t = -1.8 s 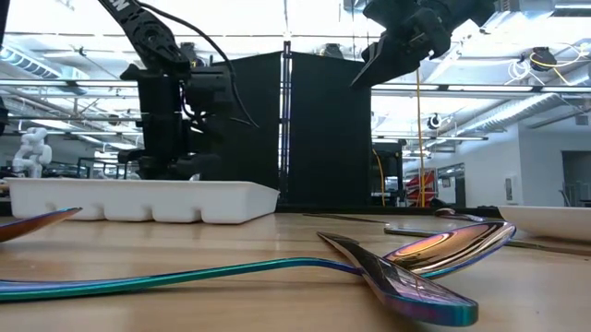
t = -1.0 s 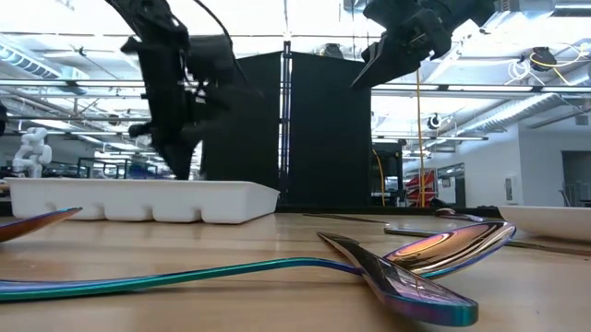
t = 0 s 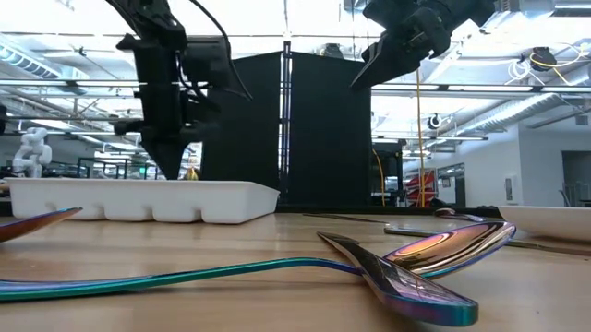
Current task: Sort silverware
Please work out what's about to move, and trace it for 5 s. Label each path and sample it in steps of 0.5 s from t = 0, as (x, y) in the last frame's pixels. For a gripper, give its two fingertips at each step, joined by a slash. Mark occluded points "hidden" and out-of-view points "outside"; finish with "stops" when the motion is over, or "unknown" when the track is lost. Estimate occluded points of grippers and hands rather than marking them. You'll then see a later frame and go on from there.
robot's left gripper: (172, 181)/(173, 181) (163, 195)/(163, 195) (181, 191)/(181, 191) (186, 185)/(186, 185) (192, 181)/(193, 181) (198, 191)/(199, 191) (194, 193)/(194, 193) (207, 145)/(207, 145) (189, 87)/(189, 86) (185, 37)/(182, 34) (189, 37)/(178, 24)
robot's right gripper: (351, 89)/(351, 89) (351, 90)/(351, 90) (351, 90)/(351, 90) (351, 90)/(351, 90) (351, 90)/(351, 90) (352, 90)/(352, 90) (352, 91)/(352, 91) (367, 110)/(367, 110) (422, 154)/(422, 154) (437, 185)/(446, 185) (446, 217)/(456, 215)

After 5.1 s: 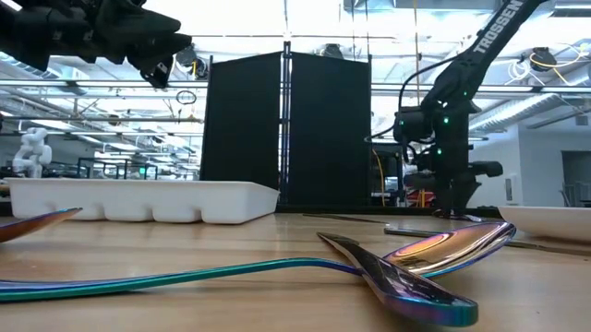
iridescent spoon: (458, 215) (428, 192) (397, 170) (367, 148) (283, 119) (241, 129) (209, 149) (183, 165) (184, 165) (187, 165) hidden
robot's left gripper: (189, 37)/(178, 24) (188, 43)/(177, 31) (189, 43)/(179, 31) (190, 37)/(182, 25) (168, 14)/(158, 1) (163, 1)/outside outside outside outside stops
robot's right gripper: (448, 220)/(457, 218) (456, 217)/(457, 216) (440, 199)/(440, 199) (362, 146)/(362, 146) (281, 114)/(281, 114) (198, 123)/(198, 123) (176, 153)/(176, 153) (181, 163)/(181, 163) (177, 164)/(177, 164) (175, 167)/(175, 167) (172, 163)/(179, 171)

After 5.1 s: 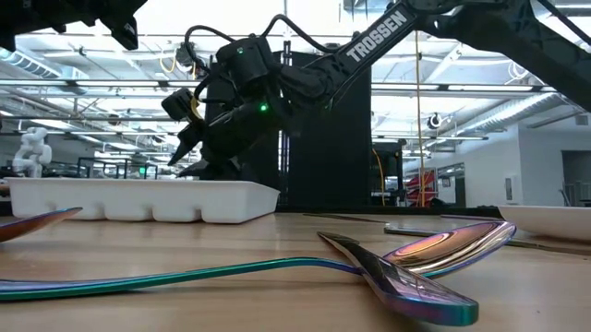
large iridescent spoon: (259, 266) (259, 266) (259, 266) (259, 266) (259, 266) (259, 266) (261, 267) (263, 267) (264, 208) (274, 113) (265, 45)
iridescent knife: (399, 280) (399, 280) (399, 280) (399, 280) (399, 280) (402, 281) (416, 284) (431, 286) (413, 270) (393, 248) (383, 234)
robot's right gripper: (173, 161)/(180, 169) (182, 109)/(190, 116) (307, 75)/(311, 82) (385, 47)/(386, 60) (307, 5)/(296, 28) (288, 98)/(276, 111) (283, 197)/(264, 194) (303, 278)/(290, 266) (219, 205)/(219, 205) (210, 75)/(210, 75) (215, 3)/(215, 3)

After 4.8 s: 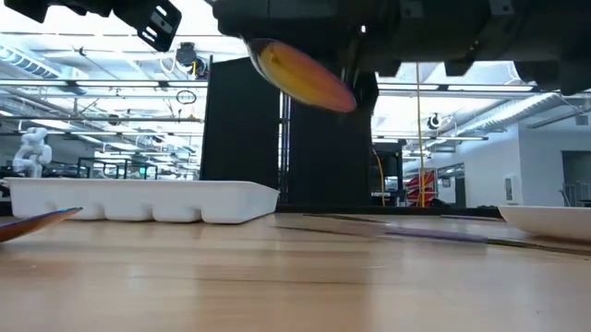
large iridescent spoon: (280, 55) (245, 41) (212, 69) (206, 104) (200, 139) (193, 169) (184, 163) (185, 160) hidden hidden hidden
robot's left gripper: outside outside (152, 72)/(144, 63) (151, 81)/(145, 73) (159, 81)/(156, 77) (158, 95)/(156, 90) (160, 91)/(159, 85) (161, 90)/(159, 84) (160, 90)/(159, 84) (160, 90)/(159, 84) (166, 71)/(163, 63)
robot's right gripper: (223, 20)/(223, 20) outside (236, 75)/(236, 75) (226, 126)/(226, 126) (208, 126)/(208, 126) (188, 170)/(188, 170) (176, 164)/(176, 164) (173, 163)/(168, 155) (176, 167)/(167, 154) (189, 136)/(181, 125) (227, 123)/(228, 121)

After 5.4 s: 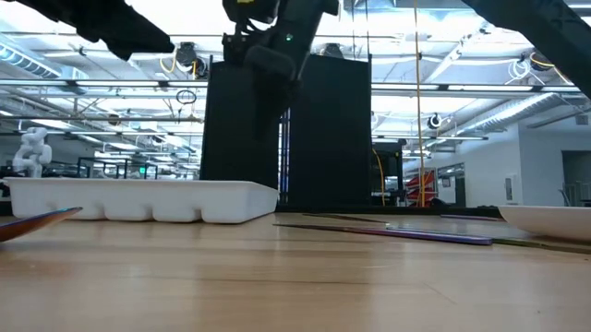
robot's left gripper: (174, 46)/(169, 39) (179, 9)/(171, 1) (177, 10)/(169, 2) (174, 2)/outside outside stops
robot's right gripper: (256, 136)/(259, 137) (313, 140)/(317, 142) (365, 87)/(372, 90) (585, 61)/outside outside outside outside outside outside outside outside

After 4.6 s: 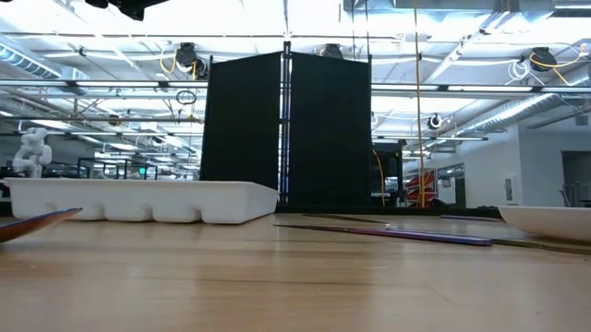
gold and purple fork: hidden hidden hidden hidden (291, 77) (268, 66) (244, 41) (237, 30) (242, 39) (249, 49) hidden
robot's left gripper: outside outside outside outside (189, 28)/(187, 9) (212, 67)/(215, 45) (239, 38)/(239, 14) (237, 34)/(235, 12) (232, 39)/(232, 38) (242, 49)/(242, 48) outside
robot's right gripper: outside outside outside (546, 130)/(545, 130) (326, 90)/(326, 90) (287, 91)/(287, 91) (255, 47)/(255, 47) (252, 40)/(252, 40) (252, 40)/(251, 38) outside outside

